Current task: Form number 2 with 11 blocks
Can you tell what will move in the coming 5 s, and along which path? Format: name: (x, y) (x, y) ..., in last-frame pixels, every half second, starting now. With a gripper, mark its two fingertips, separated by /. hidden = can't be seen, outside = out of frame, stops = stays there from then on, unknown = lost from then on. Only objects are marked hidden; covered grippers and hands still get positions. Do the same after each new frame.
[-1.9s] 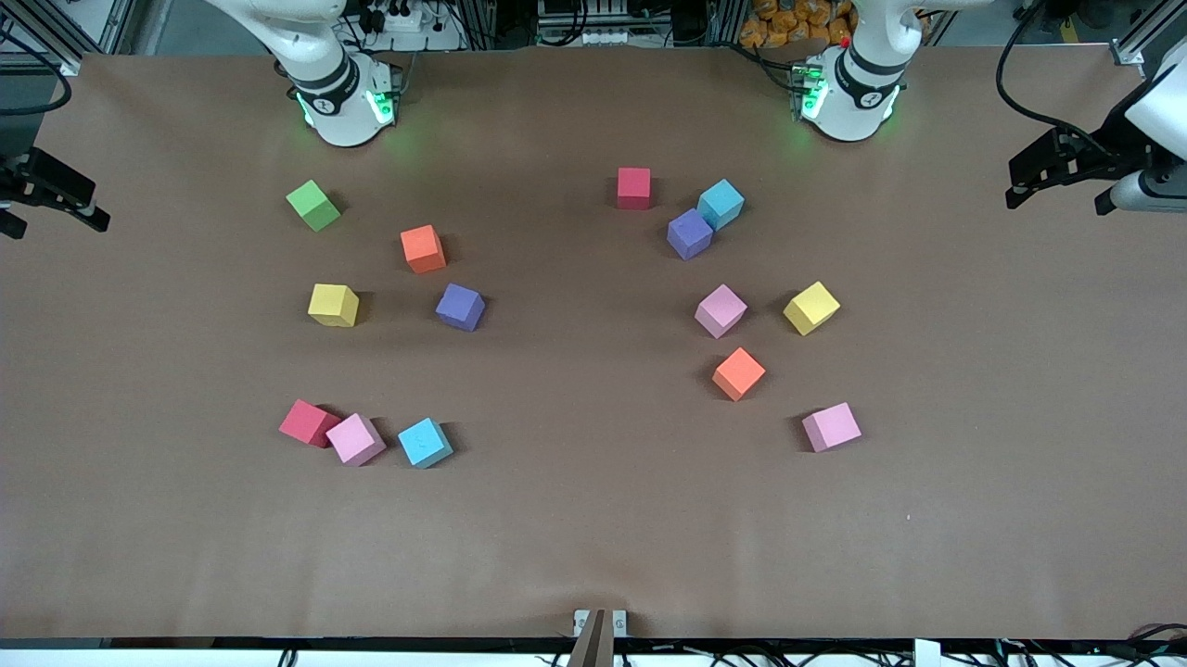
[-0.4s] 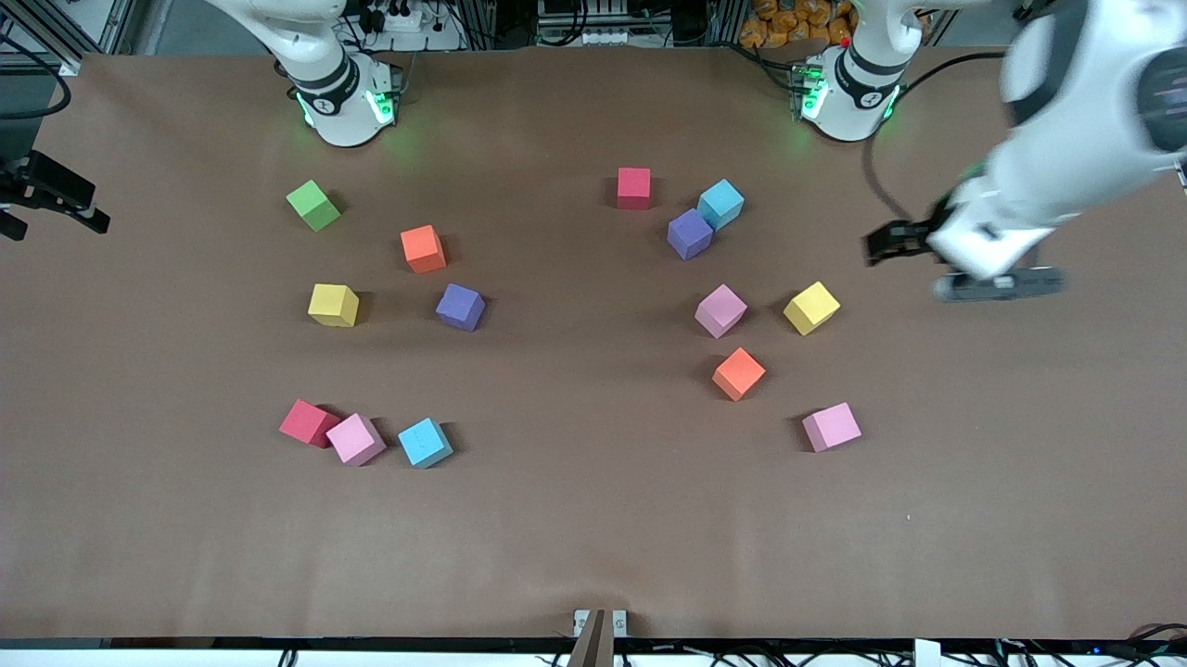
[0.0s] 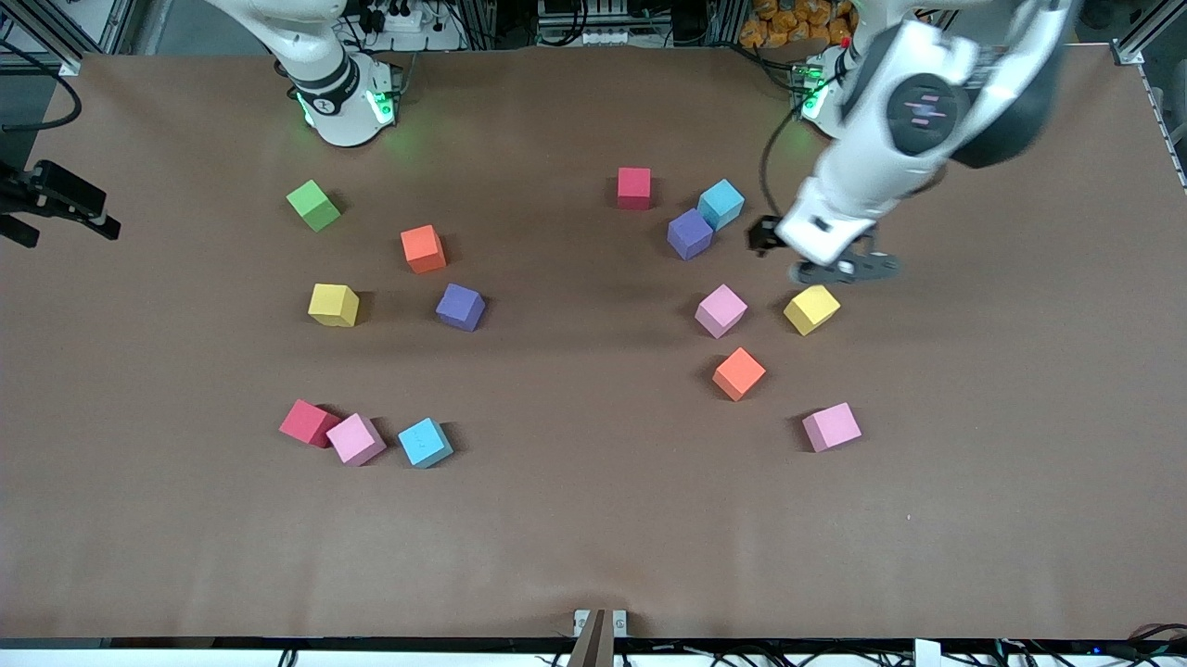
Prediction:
red cube: (634, 187) (634, 187) (634, 187) (627, 191) (620, 196) (607, 200) (586, 204) stops
robot's left gripper: (762, 254)/(821, 248) (637, 201)/(689, 198) (611, 164)/(656, 164) (612, 183)/(656, 183) (616, 188)/(650, 188) (579, 199)/(609, 199) (562, 201)/(590, 202) (562, 203)/(594, 203) (561, 209)/(606, 207) (614, 244)/(663, 233) (682, 265)/(724, 239)
robot's right gripper: (42, 241)/(117, 234) (77, 257)/(150, 248) (179, 294)/(246, 278) (236, 317)/(297, 298) (295, 339)/(349, 316) (344, 321)/(392, 295) (350, 321)/(396, 292) (367, 314)/(411, 285) (419, 296)/(455, 260) (444, 305)/(466, 261) (449, 312)/(467, 270)

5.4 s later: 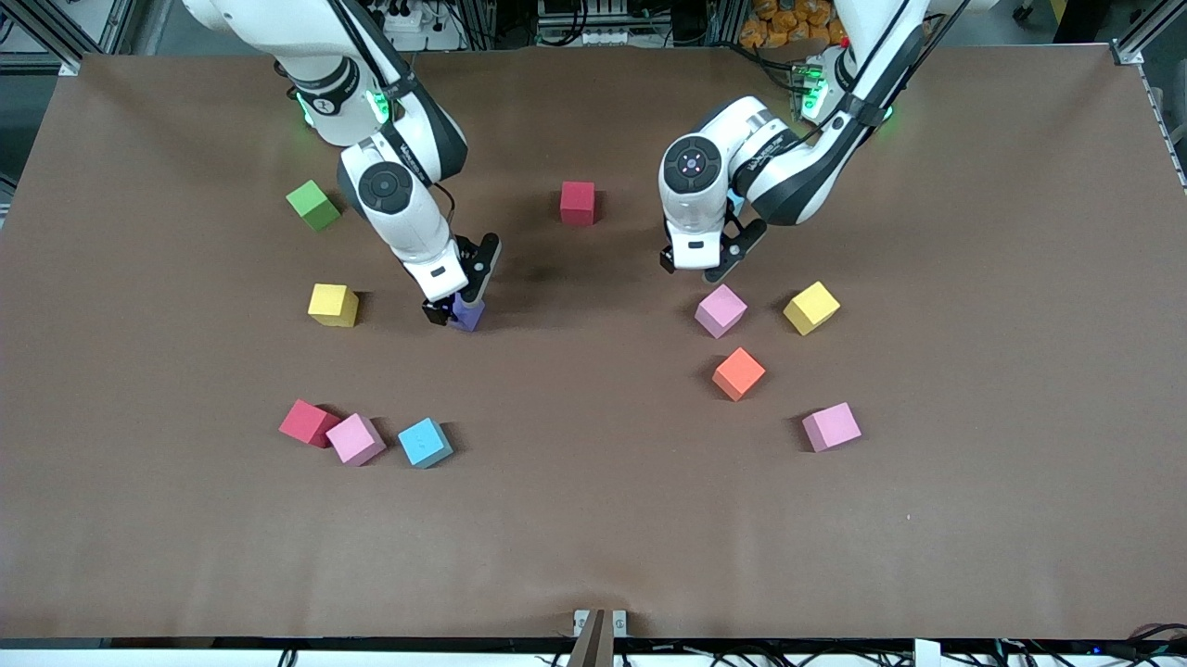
purple cube: (460, 308) (462, 309) (472, 297) (483, 281) (490, 267) (496, 259) (500, 256) (503, 254) (503, 254) (524, 241) (591, 206)
purple cube: hidden (690, 235) (689, 236) (689, 238) (691, 239) (691, 239) (691, 239) (696, 249) (719, 285) (752, 329) (775, 348)
pink cube: (720, 309) (720, 309) (720, 309) (720, 309) (720, 309) (720, 309) (720, 309) (720, 309) (728, 326) (742, 354) (742, 354)
robot's left gripper: (680, 264)/(713, 229) (670, 260)/(688, 218) (663, 254)/(684, 217) (677, 270)/(705, 237) (677, 262)/(707, 230) (678, 254)/(708, 223) (670, 248)/(701, 219) (678, 251)/(697, 232) (714, 297)/(730, 274) (743, 340)/(755, 314) (775, 365)/(784, 337)
robot's right gripper: (452, 319)/(469, 277) (452, 328)/(469, 287) (461, 317)/(471, 291) (480, 293)/(487, 266) (482, 282)/(489, 254) (490, 270)/(497, 241) (495, 267)/(501, 238) (495, 266)/(501, 237) (495, 266)/(501, 238) (499, 264)/(505, 235) (590, 215)/(595, 187)

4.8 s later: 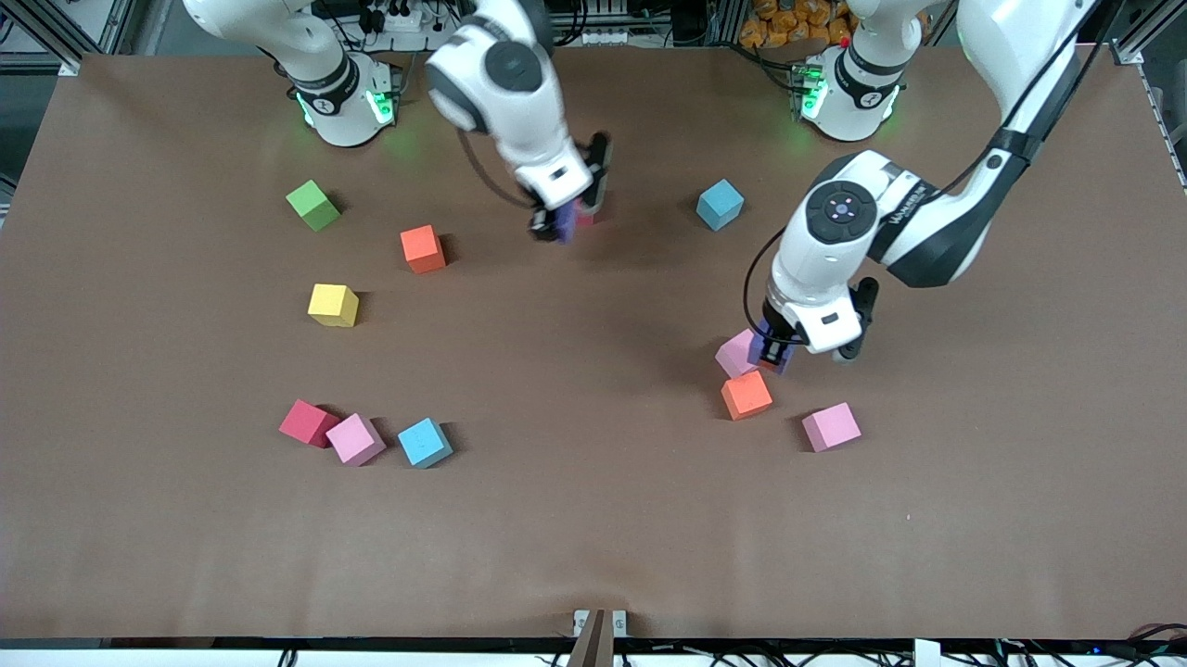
purple cube: (560, 221) (624, 192) (621, 202) (617, 203) stops
robot's right gripper: (548, 238)/(554, 210) (625, 209)/(627, 182) (620, 217)/(620, 192) (617, 217)/(616, 192) (615, 215)/(615, 190) (613, 215)/(613, 190) (614, 217)/(613, 192) stops

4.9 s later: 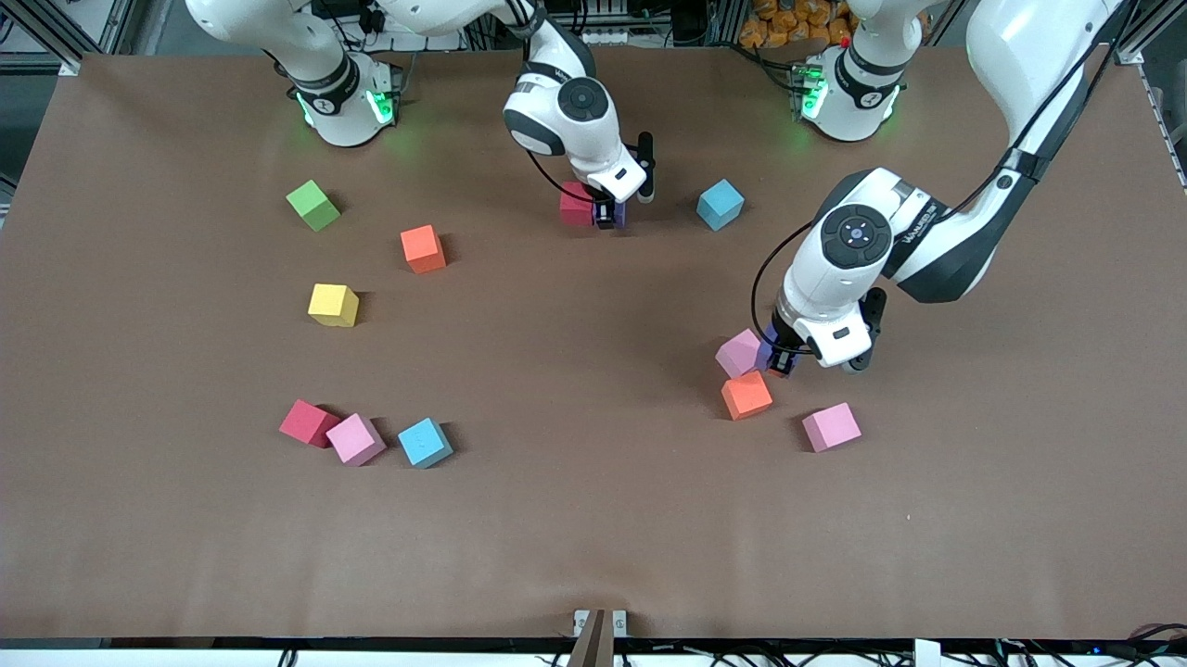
purple cube: (779, 350) (779, 350) (774, 346) (759, 333) (724, 298) (675, 251) (656, 222) (652, 207) stops
robot's left gripper: (774, 366)/(783, 338) (774, 366)/(783, 338) (772, 365)/(781, 336) (759, 353)/(768, 325) (715, 311)/(721, 283) (664, 261)/(668, 234) (655, 234)/(655, 208) (650, 215)/(651, 190) (649, 218)/(649, 193) (645, 219)/(645, 194) (642, 227)/(641, 202)
robot's right gripper: (608, 224)/(608, 199) (608, 226)/(608, 195) (605, 227)/(605, 187) (608, 213)/(608, 172) (524, 226)/(537, 181) (393, 321)/(426, 275) (363, 385)/(401, 343) (385, 436)/(426, 397) (392, 474)/(433, 436) (400, 468)/(439, 432) (415, 467)/(445, 440)

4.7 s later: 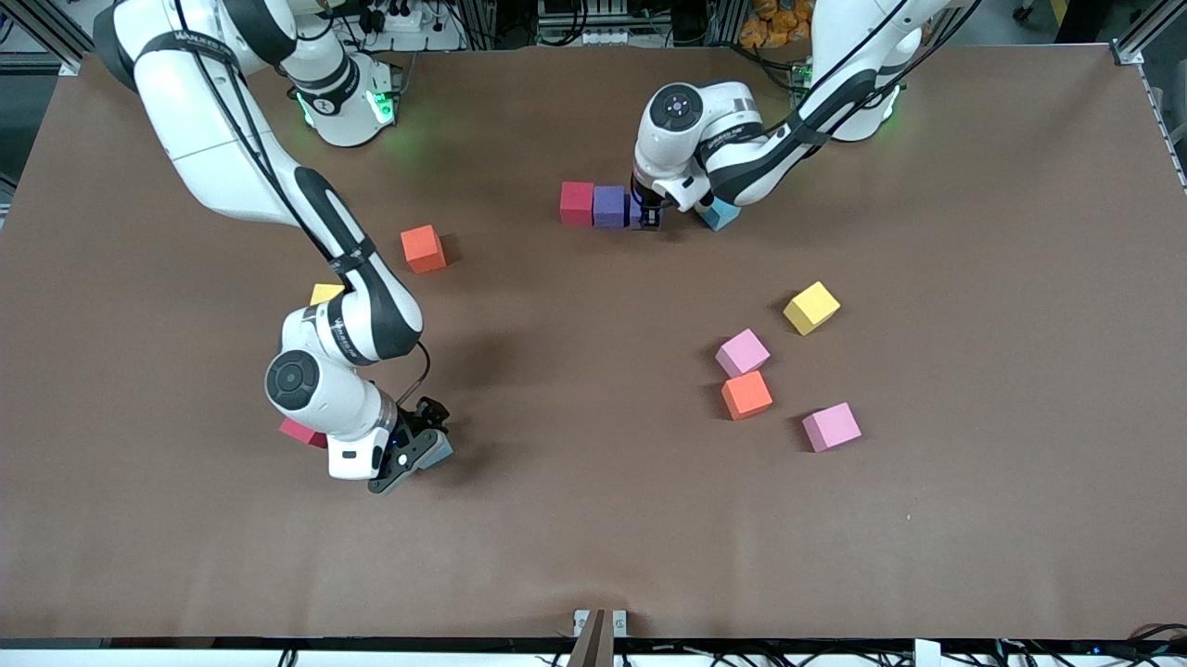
light blue cube: (425, 443) (425, 443) (425, 443) (425, 443) (425, 438) (425, 437) (426, 431) (463, 404) (554, 333) (610, 282) (626, 262)
robot's left gripper: (645, 223)/(645, 198) (640, 227)/(640, 202) (640, 227)/(640, 202) (639, 226)/(639, 201) (638, 226)/(638, 197) (642, 234)/(641, 192) (639, 219)/(640, 177) (658, 230)/(663, 185) (719, 308)/(734, 261) (762, 344)/(790, 303) (753, 370)/(784, 334)
robot's right gripper: (402, 466)/(441, 431) (420, 465)/(444, 443) (416, 466)/(442, 443) (400, 464)/(438, 434) (414, 453)/(449, 426) (412, 454)/(444, 428) (417, 444)/(441, 424) (435, 429)/(461, 409) (541, 344)/(569, 329) (606, 283)/(634, 273) (612, 270)/(640, 268)

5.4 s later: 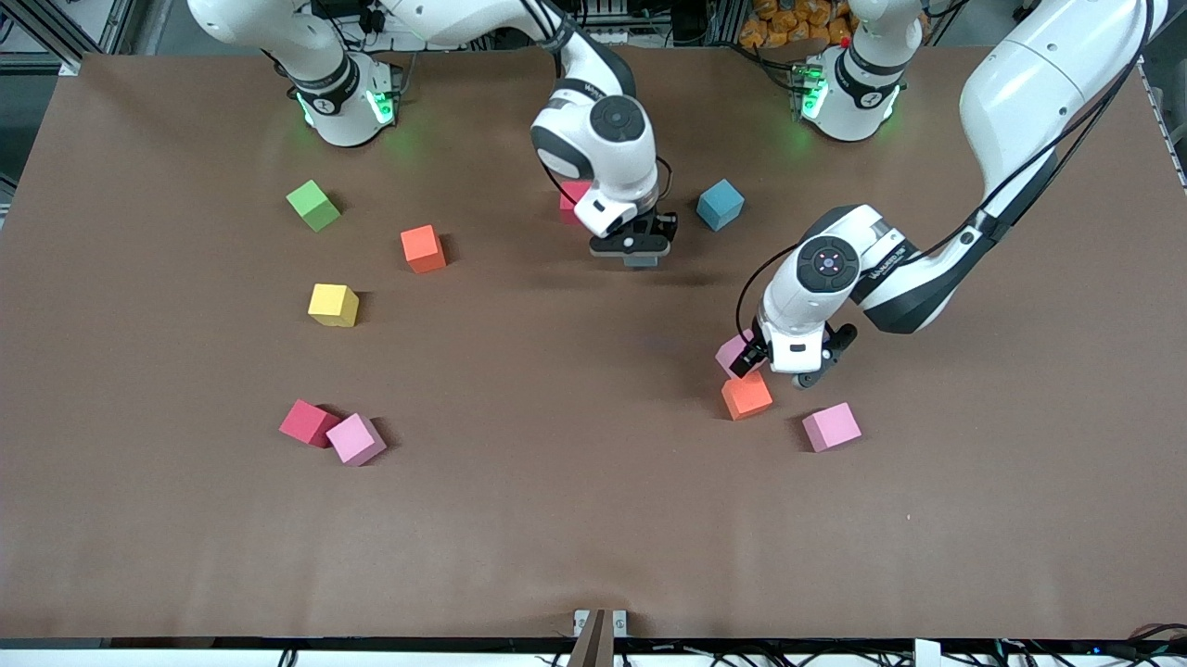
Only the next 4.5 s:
robot's left gripper: (743, 369)/(774, 334) (732, 366)/(764, 332) (727, 376)/(759, 342) (728, 377)/(761, 345) (725, 375)/(758, 343) (730, 370)/(750, 349) (732, 368)/(753, 347) (743, 363)/(765, 342) stops

